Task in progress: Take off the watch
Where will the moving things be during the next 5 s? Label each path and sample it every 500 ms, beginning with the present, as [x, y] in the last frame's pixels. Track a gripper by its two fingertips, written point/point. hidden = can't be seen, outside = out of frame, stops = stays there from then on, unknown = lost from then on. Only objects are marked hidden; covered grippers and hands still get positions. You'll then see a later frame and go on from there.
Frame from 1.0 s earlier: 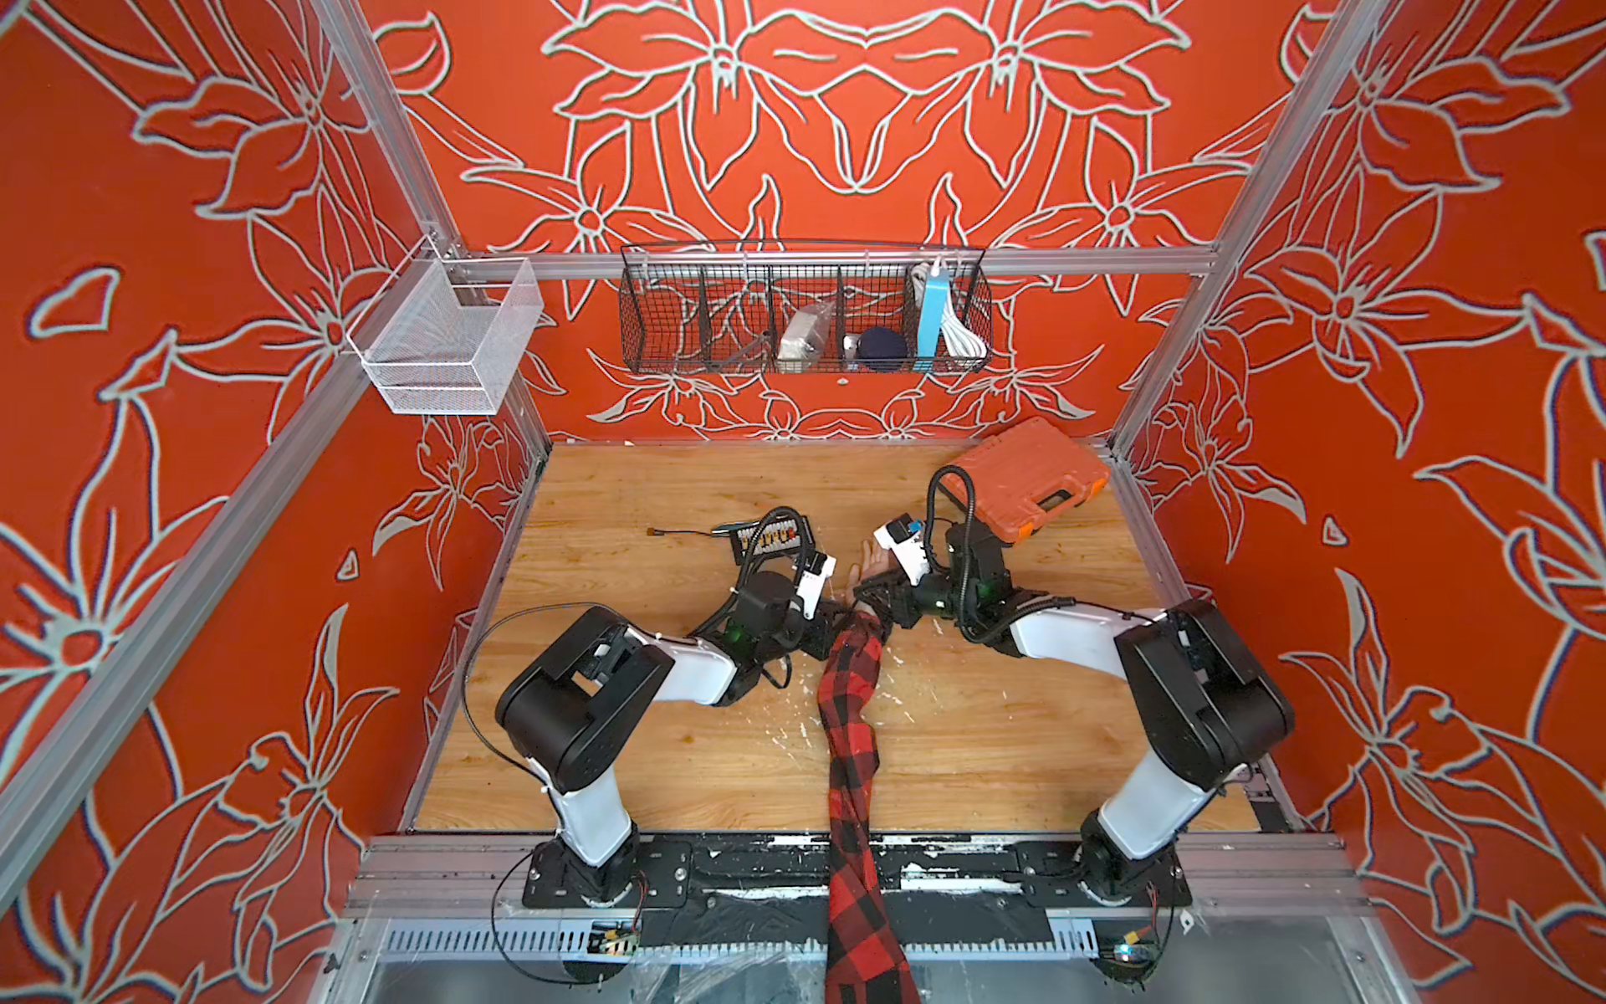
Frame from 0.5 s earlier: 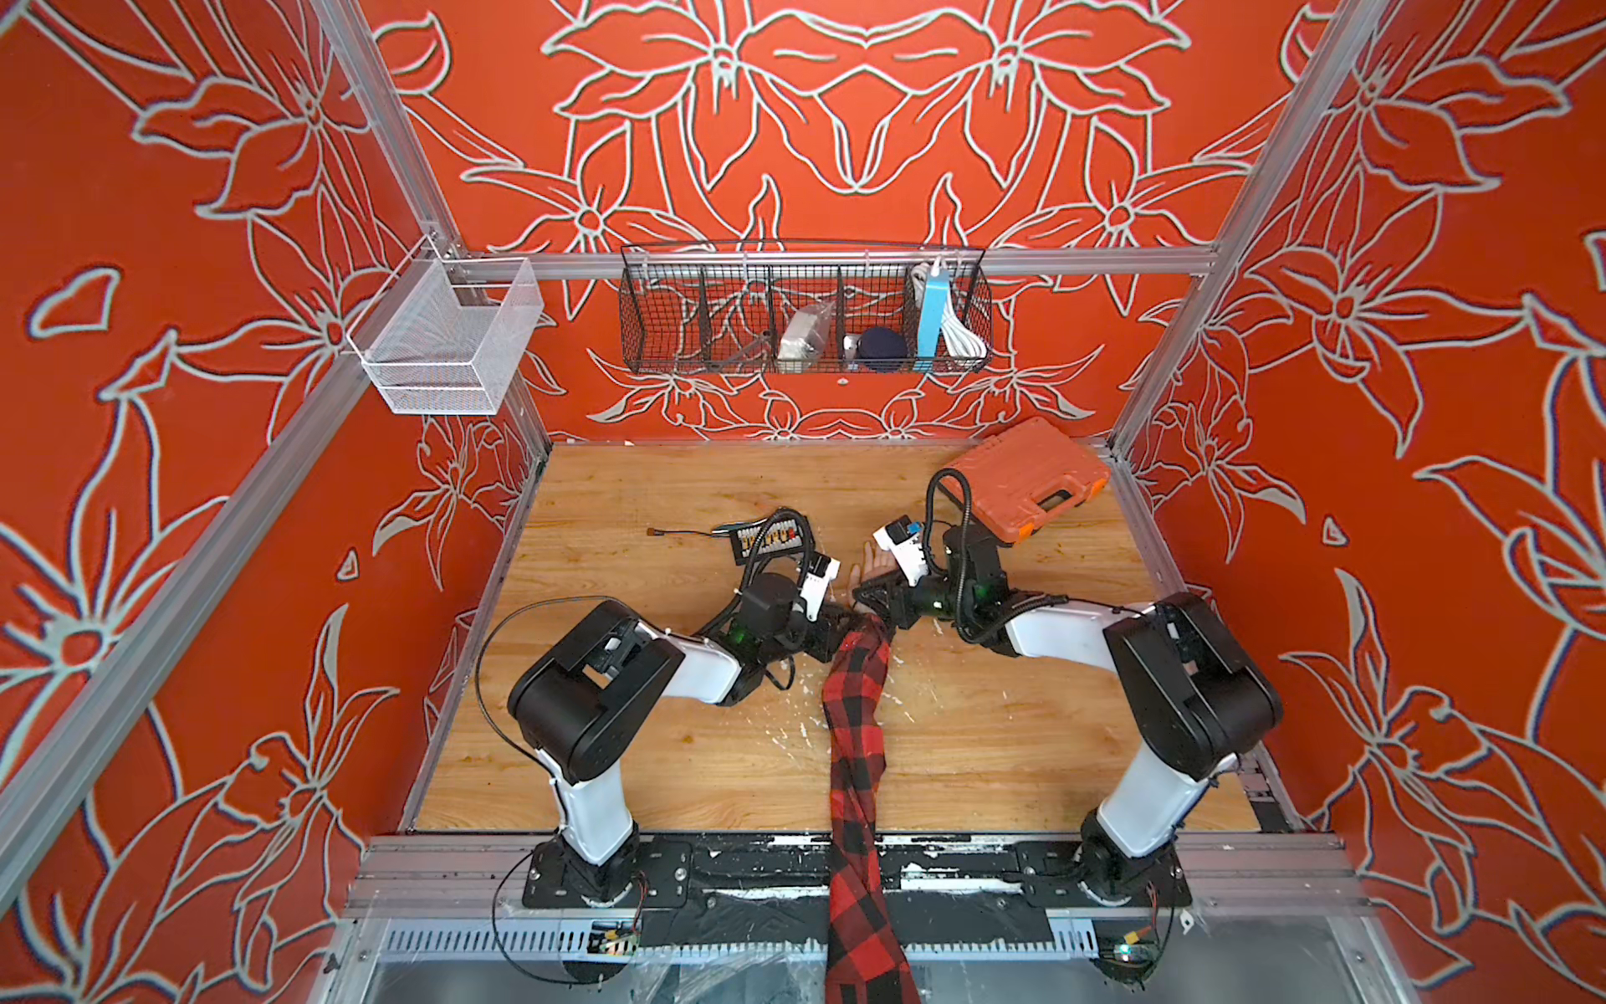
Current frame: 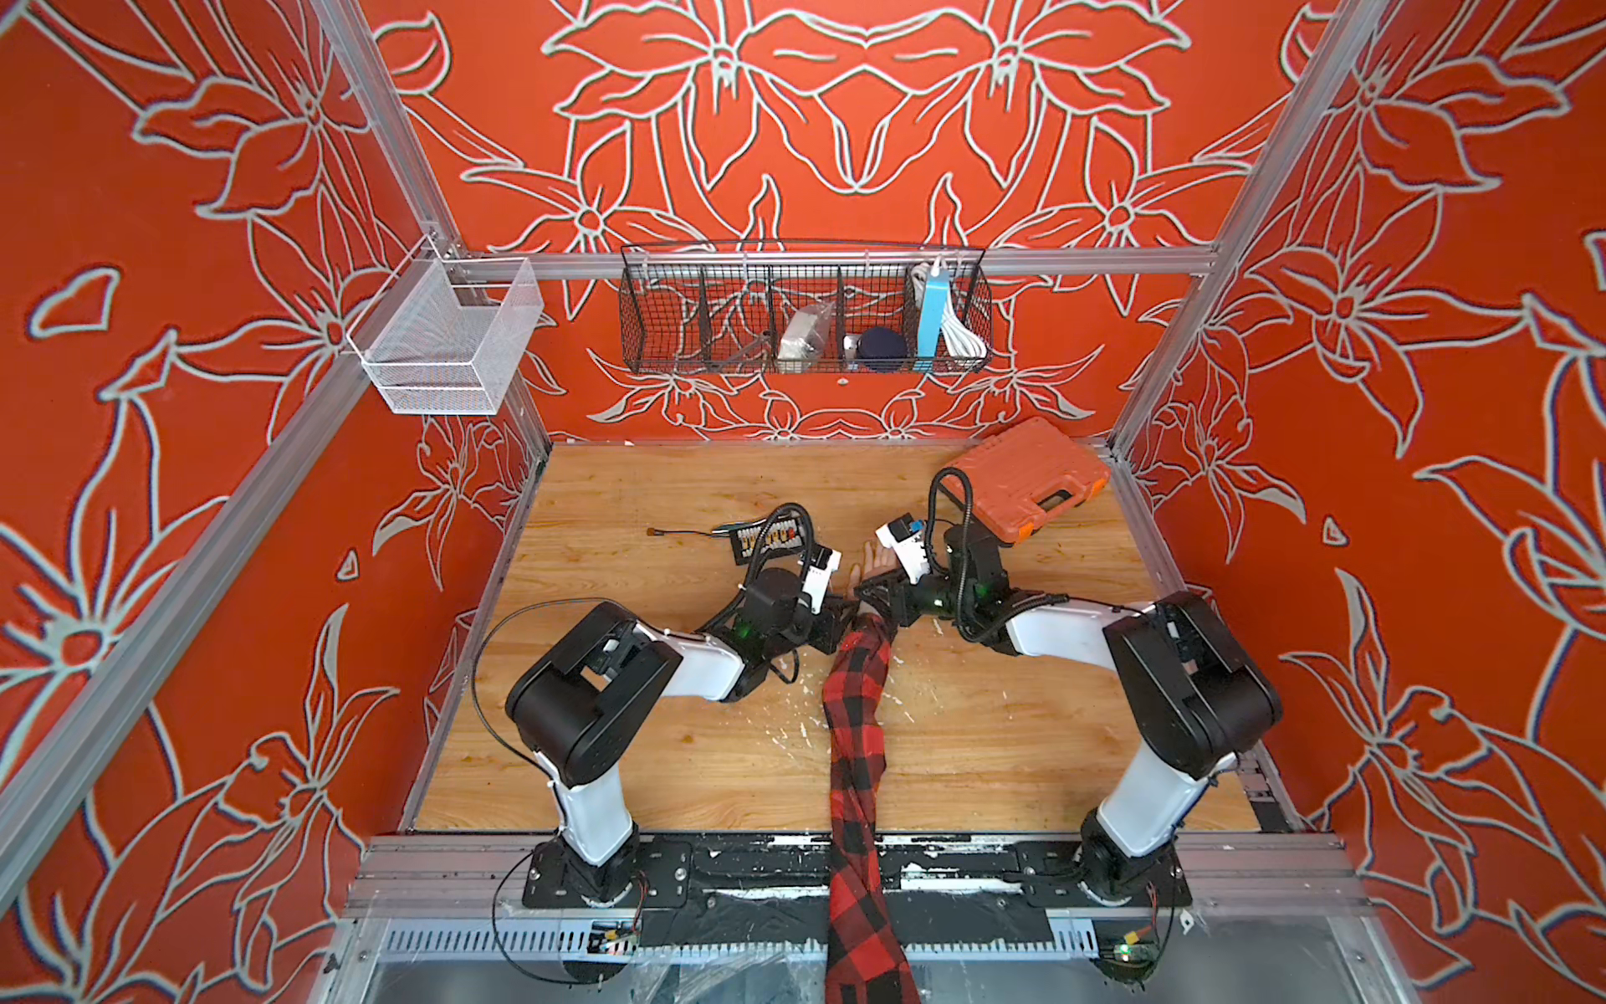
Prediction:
black wristwatch: [871, 610] [873, 610] [875, 610] [876, 610] [873, 612] [859, 617] [840, 620] [838, 622] [822, 622] [788, 610] [749, 631]
robot's left gripper: [845, 600]/[859, 607] [845, 610]/[858, 616] [850, 606]/[865, 613] [860, 603]/[860, 603] [860, 601]/[860, 601] [838, 606]/[839, 606] [816, 604]/[816, 604] [815, 595]/[815, 595] [811, 583]/[811, 583] [781, 550]/[781, 550] [710, 564]/[710, 564]
robot's right gripper: [855, 591]/[862, 586] [854, 589]/[861, 584] [854, 589]/[861, 584] [854, 589]/[861, 585] [861, 590]/[869, 585] [876, 598]/[884, 591] [881, 598]/[889, 592] [878, 597]/[899, 583] stops

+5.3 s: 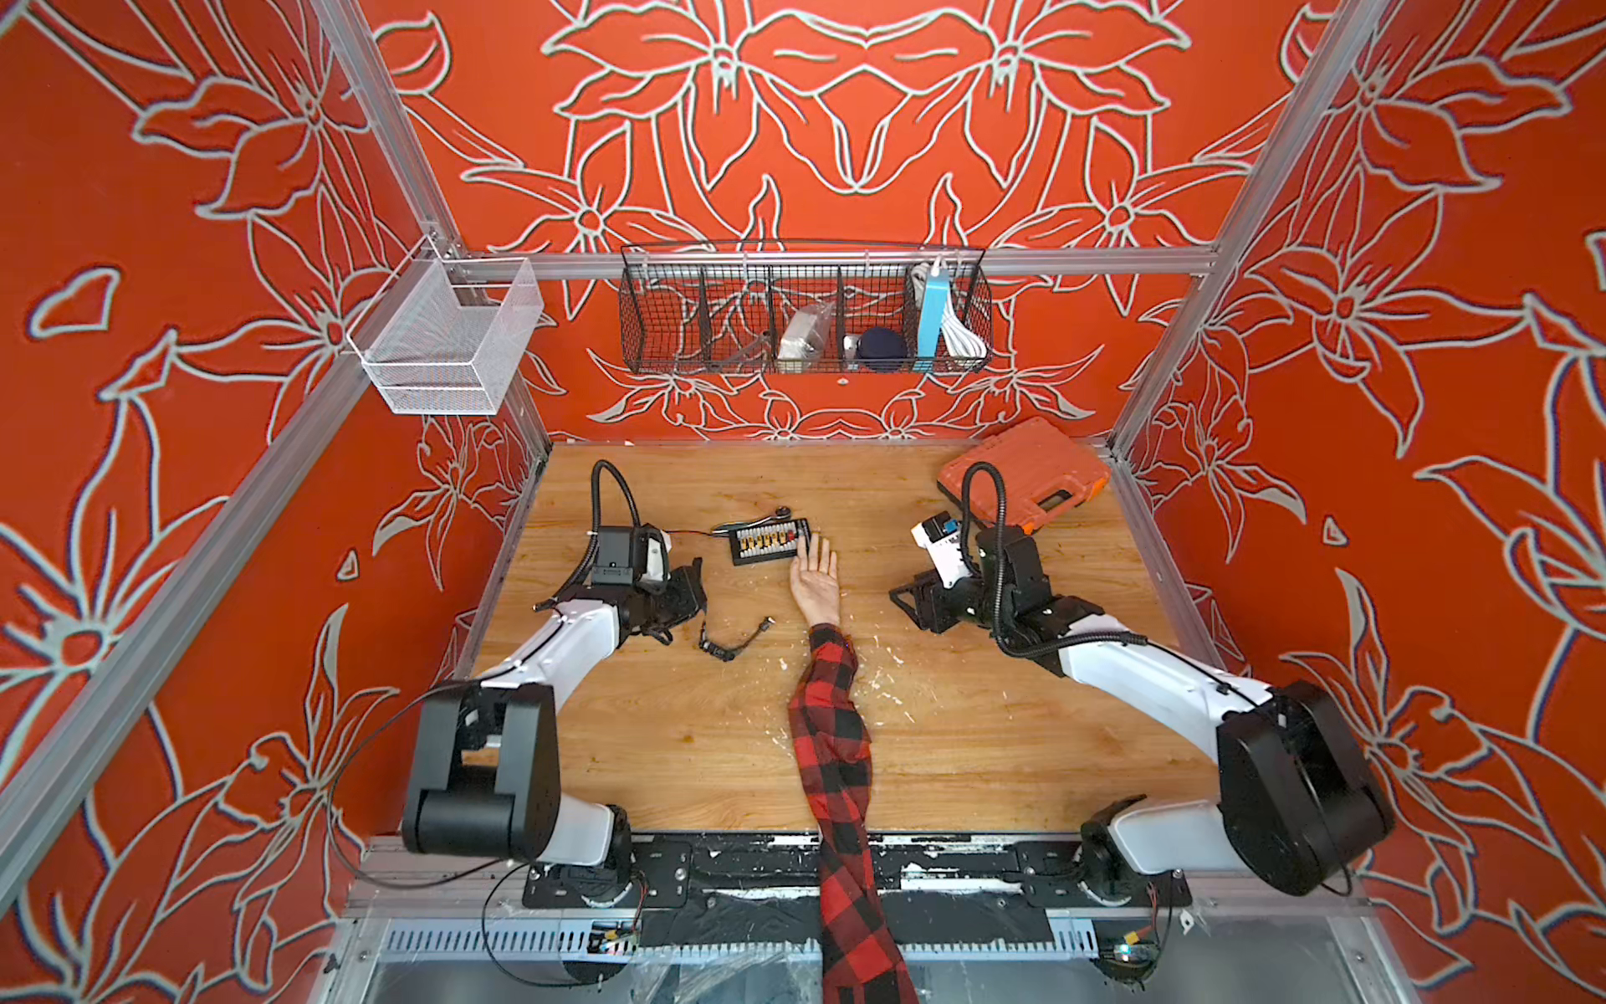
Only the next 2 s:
robot's left gripper: [704, 598]/[705, 598] [654, 604]/[695, 585] [599, 610]/[649, 596] [614, 605]/[672, 597] [614, 600]/[673, 593]
robot's right gripper: [892, 592]/[916, 579] [958, 557]/[1018, 544] [1040, 563]/[1106, 565] [1033, 594]/[1096, 595] [1027, 586]/[1090, 586]

